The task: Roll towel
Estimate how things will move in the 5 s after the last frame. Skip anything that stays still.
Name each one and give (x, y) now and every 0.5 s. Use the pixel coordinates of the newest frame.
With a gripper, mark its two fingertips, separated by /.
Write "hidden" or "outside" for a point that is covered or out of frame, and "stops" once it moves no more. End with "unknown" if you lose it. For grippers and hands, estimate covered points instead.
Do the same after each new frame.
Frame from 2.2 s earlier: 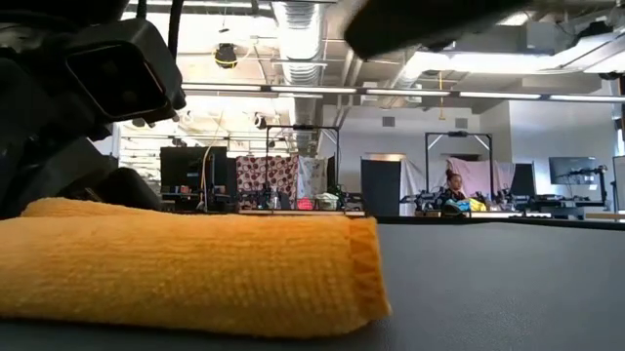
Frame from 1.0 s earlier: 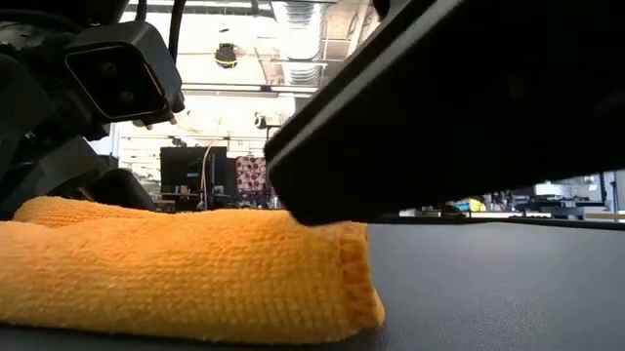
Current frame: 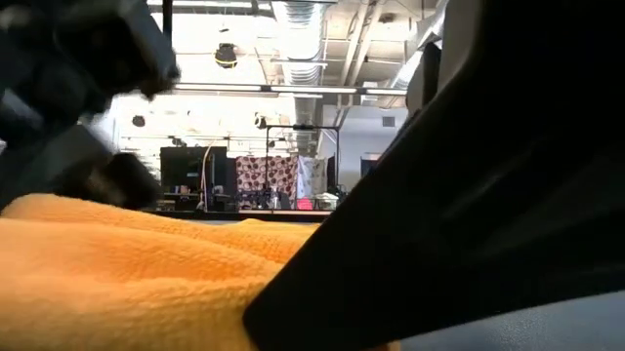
orange towel: (181, 282) (186, 281) (193, 277) (263, 227) (279, 220) (287, 224) (285, 220) (271, 201) (305, 206) (312, 216) (309, 251)
robot's left gripper: outside outside outside outside outside (43, 193)/outside outside outside outside outside outside
robot's right gripper: outside outside outside (388, 218)/(389, 226) (393, 242)/(394, 250) (401, 253)/(401, 262) (400, 258)/(400, 267) (435, 251)/(438, 263) outside (444, 320)/outside (512, 57)/(457, 178)

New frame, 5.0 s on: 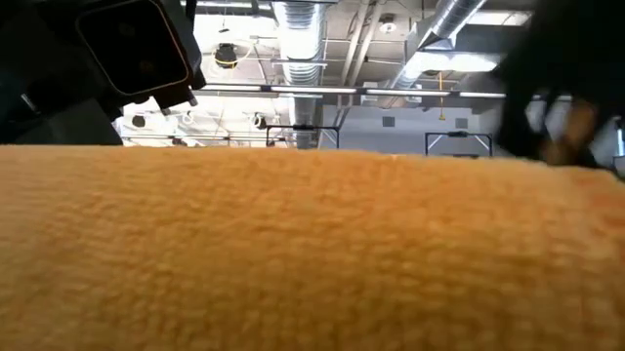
orange towel: (309, 251) (309, 252) (298, 256) (253, 270) (217, 276) (201, 274) (193, 274) stops
robot's left gripper: outside outside outside outside outside (24, 165)/outside outside outside outside outside outside
robot's right gripper: (512, 57)/(457, 178) (596, 74)/(432, 140) outside/(415, 159) outside/(306, 288) outside outside outside outside outside outside outside

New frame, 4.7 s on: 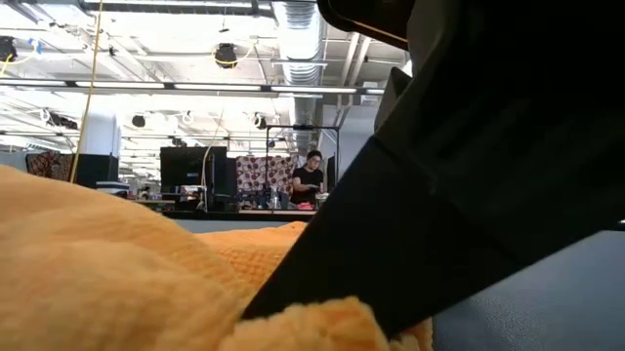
orange towel: (190, 273) (190, 275) (190, 275) (191, 276) (195, 270) (202, 253) (210, 236) (175, 236) (123, 248) (117, 256) (114, 261)
robot's right gripper: outside outside outside outside outside outside (304, 289)/(268, 274) (216, 119)/(223, 176) (88, 52)/(121, 88) (139, 187)/(135, 160) (160, 223)/(174, 217)

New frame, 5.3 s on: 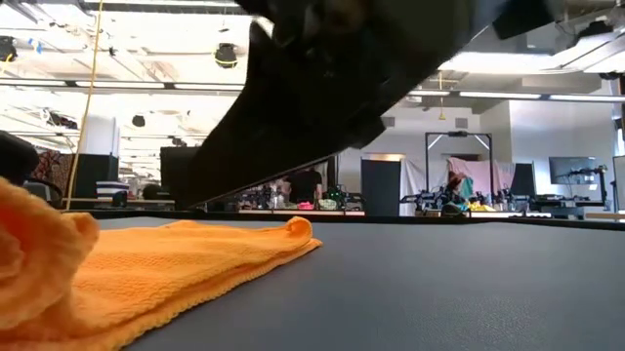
orange towel: (113, 267) (115, 266) (122, 264) (132, 260) (142, 255) (151, 251) (151, 251) (151, 252) (147, 229) (145, 219) (139, 251)
robot's left gripper: outside outside outside (3, 76)/outside (57, 166)/(4, 150) (88, 154)/(43, 138) (92, 193)/outside (63, 232)/outside outside outside outside
robot's right gripper: (165, 220)/(179, 217) (208, 264)/(219, 260) (245, 279)/(255, 275) (297, 291)/(310, 288) stops

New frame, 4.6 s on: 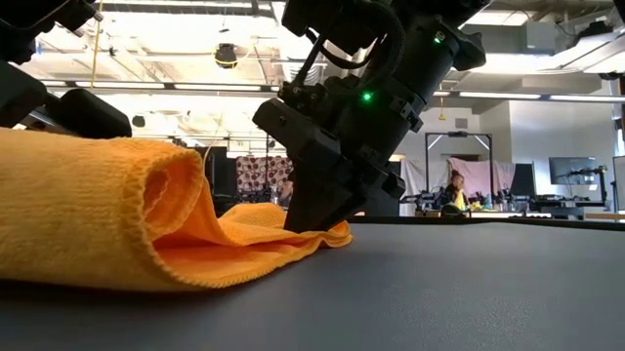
orange towel: (145, 218) (138, 259) (135, 268) (132, 269) (129, 271) (129, 272) (130, 274) (138, 273) (173, 262) (209, 251) (209, 251)
robot's left gripper: outside outside outside outside outside outside (160, 128)/(126, 116) (222, 201)/(212, 199) (203, 241)/(198, 244) (212, 167)/(211, 165) (180, 104)/(164, 86)
robot's right gripper: (297, 291)/(309, 287) (296, 290)/(308, 287) (296, 290)/(308, 287) (289, 259)/(300, 257) (284, 232)/(292, 230) (288, 207)/(294, 209) (256, 237)/(266, 239) (255, 251)/(265, 251) (275, 257)/(282, 252) (274, 188)/(278, 186) (352, 91)/(337, 103)

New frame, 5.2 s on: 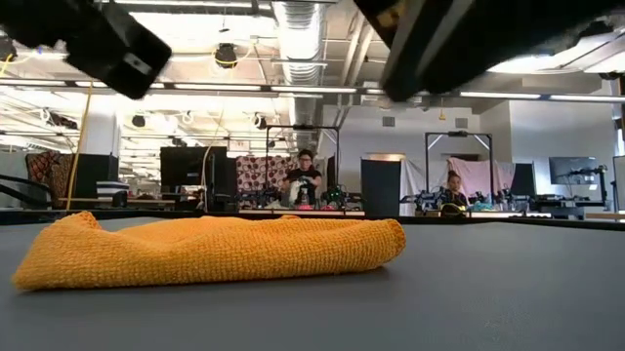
orange towel: (209, 251) (209, 251) (209, 249) (209, 249) (208, 251) (208, 254) (227, 254) (224, 254) stops
robot's left gripper: (131, 46)/(92, 16) (38, 106)/outside (88, 161)/outside (128, 210)/(2, 238) (106, 243)/outside (68, 301)/(26, 316) (37, 315)/(36, 315) (19, 321)/(19, 321) (8, 326)/(8, 326) outside outside
robot's right gripper: (384, 136)/(355, 137) (386, 248)/(360, 230) (369, 252)/(347, 235) (364, 295)/(347, 276) (362, 305)/(346, 287) (365, 286)/(350, 272) (423, 261)/(388, 242) (388, 248)/(362, 231) (339, 279)/(323, 261) (361, 153)/(341, 143) (354, 113)/(323, 104)

